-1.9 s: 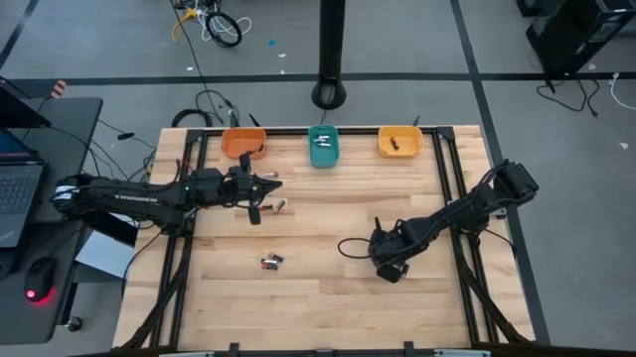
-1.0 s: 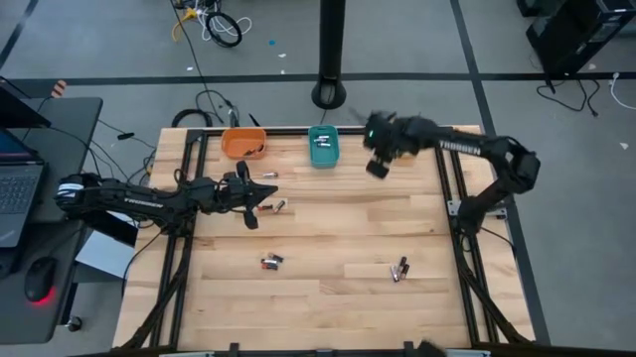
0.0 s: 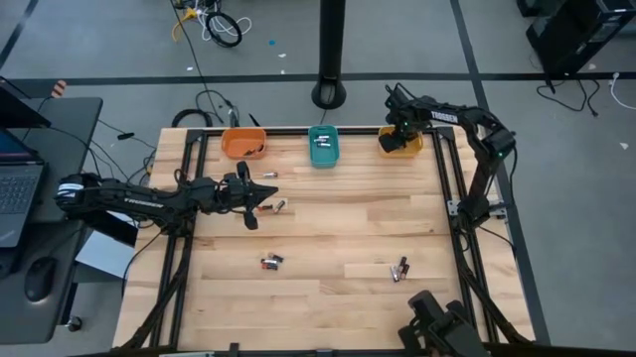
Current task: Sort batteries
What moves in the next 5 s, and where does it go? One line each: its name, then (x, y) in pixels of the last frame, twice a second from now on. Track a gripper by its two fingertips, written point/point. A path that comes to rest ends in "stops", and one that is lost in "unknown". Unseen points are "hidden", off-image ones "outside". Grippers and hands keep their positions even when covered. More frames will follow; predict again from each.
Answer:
robot's left gripper: (278, 189)/(278, 189) (279, 193)/(279, 193) (282, 207)/(282, 207) (276, 234)/(276, 234) (276, 246)/(275, 249) (274, 249)/(272, 257) stops
robot's right gripper: (398, 144)/(400, 143) (398, 145)/(404, 142) (397, 137)/(397, 137) (370, 180)/(370, 179) (360, 197)/(360, 196) stops

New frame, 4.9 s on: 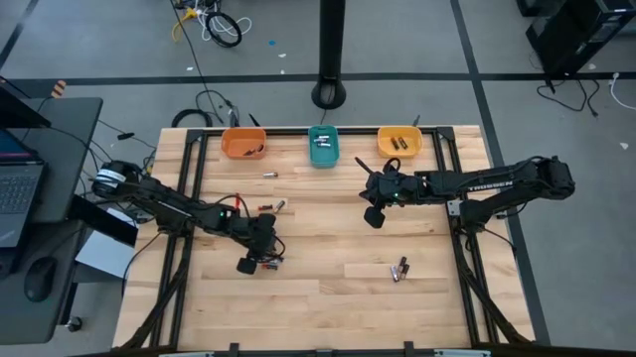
black battery: (276, 258) (276, 258) hidden hidden hidden hidden hidden hidden (251, 148) stops
robot's left gripper: (276, 251)/(273, 257) (277, 250)/(273, 258) (281, 251)/(280, 255) (294, 213)/(294, 216) (258, 150)/(260, 152) (243, 152)/(245, 153) (247, 150)/(249, 150) (246, 139)/(253, 142) (268, 149)/(268, 149) (282, 181)/(282, 181) (276, 186)/(277, 186)
robot's right gripper: (360, 196)/(360, 196) (360, 196)/(360, 196) (360, 196)/(360, 196) (360, 196)/(360, 196) (361, 199)/(361, 198) (361, 199)/(361, 198) (360, 199)/(360, 198) (360, 199)/(361, 198) (360, 199)/(360, 199) (366, 227)/(366, 226) (366, 227)/(367, 226)

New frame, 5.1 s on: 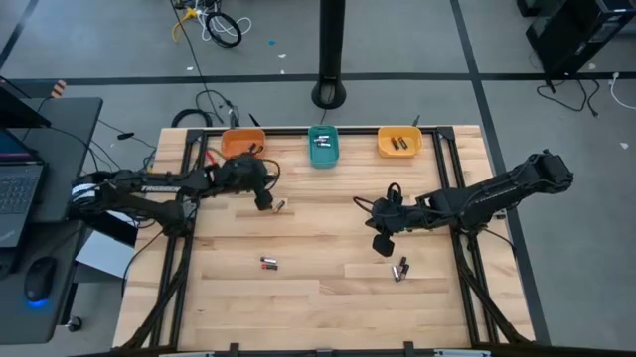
silver battery: (270, 175) (270, 175) hidden hidden hidden hidden hidden hidden hidden hidden (320, 148)
robot's left gripper: (275, 179)/(275, 179) (273, 176)/(274, 180) (275, 173)/(277, 181) (276, 177)/(276, 179) (297, 152)/(298, 154) (329, 139)/(330, 141) (329, 145)/(330, 147) (327, 147)/(327, 149) (324, 143)/(324, 147) (334, 134)/(334, 136) (326, 140)/(326, 141)
robot's right gripper: (366, 225)/(366, 224) (366, 222)/(366, 222) (367, 223)/(367, 222) (367, 223)/(367, 222) (367, 223)/(367, 222) (368, 223)/(368, 222) (368, 223)/(368, 222) (368, 222)/(368, 222) (368, 222)/(369, 221) (371, 222)/(372, 221) (386, 240)/(388, 234)

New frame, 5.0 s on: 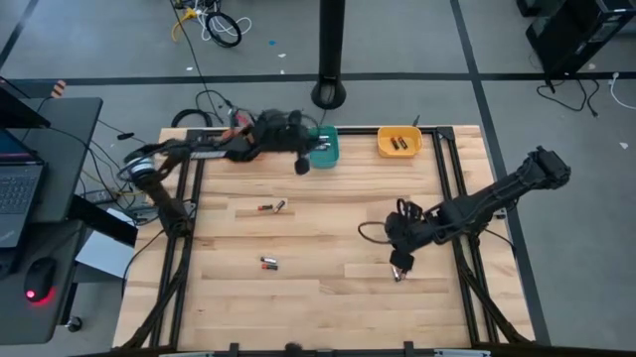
silver battery: (395, 274) (395, 274) hidden hidden hidden (395, 274) (395, 274) (394, 274) (377, 274) (356, 275) (339, 276)
black battery: (404, 271) (404, 271) hidden hidden hidden hidden hidden hidden hidden (353, 250) (335, 226)
robot's left gripper: (325, 142)/(325, 142) (302, 167)/(302, 168) (299, 169)/(299, 169) (299, 169)/(299, 169) (299, 170)/(299, 170) (299, 170)/(299, 170) (299, 170)/(299, 171) (299, 172)/(299, 172) (300, 175)/(300, 175) (306, 188)/(306, 189) (307, 210)/(306, 213)
robot's right gripper: (388, 243)/(389, 236) (407, 262)/(407, 254) (410, 276)/(408, 268) (409, 278)/(406, 271) (413, 278)/(409, 271) (411, 275)/(407, 268) (415, 273)/(413, 266) (414, 273)/(413, 269) (411, 280)/(411, 276) (384, 262)/(384, 258) (331, 227)/(331, 223)

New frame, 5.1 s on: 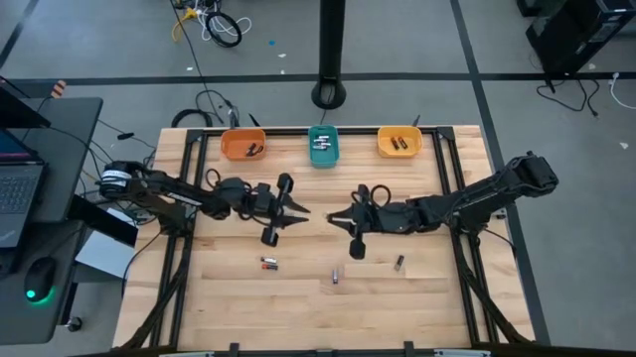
silver battery: (335, 276) (323, 276) (316, 276) (312, 276) (313, 276) (317, 276) (321, 276) (326, 276) (333, 276) (341, 276) (348, 276)
robot's left gripper: (310, 211)/(309, 218) (325, 209)/(321, 223) (327, 212)/(325, 222) (329, 217)/(328, 221) (330, 216)/(326, 228) (333, 218)/(331, 225) (333, 216)/(332, 220) (325, 203)/(324, 207) (281, 162)/(282, 165) (249, 144)/(251, 145) (244, 147)/(246, 148)
robot's right gripper: (329, 222)/(329, 218) (328, 220)/(328, 216) (328, 220)/(328, 216) (328, 221)/(328, 217) (328, 221)/(328, 217) (328, 221)/(328, 217) (328, 221)/(329, 216) (333, 221)/(335, 208) (343, 206)/(343, 205) (346, 201)/(346, 200) (346, 192)/(346, 192)

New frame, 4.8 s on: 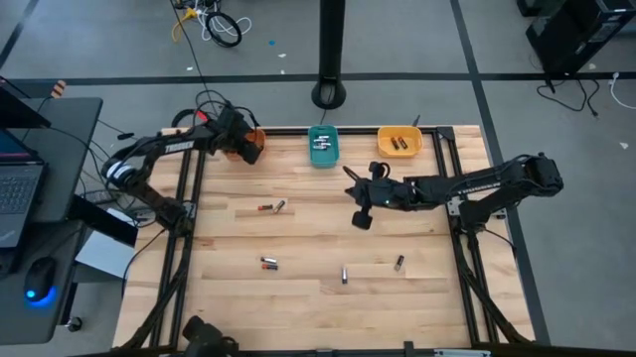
silver battery: (345, 276) (353, 276) (363, 276) (374, 275) (385, 276) (393, 275) stops
black battery: (399, 263) (399, 263) (399, 263) (399, 263) (399, 263) (401, 263) (407, 265) (413, 267) (419, 268) (425, 270) (428, 272)
black and orange battery: (265, 207) (265, 207) (265, 207) (265, 207) (265, 207) (266, 207) (268, 204) (274, 194) (280, 187) (285, 190) (288, 192)
robot's left gripper: (246, 145)/(248, 146) (243, 146)/(247, 149) (246, 135)/(250, 138) (268, 178)/(268, 178) (263, 205)/(264, 209) (259, 204)/(263, 215) (262, 205)/(265, 216) (263, 208)/(263, 210) (281, 188)/(282, 191) (285, 191)/(285, 193) (294, 196)/(294, 199)
robot's right gripper: (346, 193)/(346, 192) (346, 193)/(346, 192) (346, 193)/(346, 192) (346, 192)/(346, 191) (346, 193)/(346, 193) (346, 193)/(346, 193) (346, 194)/(346, 193) (346, 195)/(346, 194) (323, 201)/(324, 200) (303, 192)/(304, 188) (298, 200)/(300, 188)

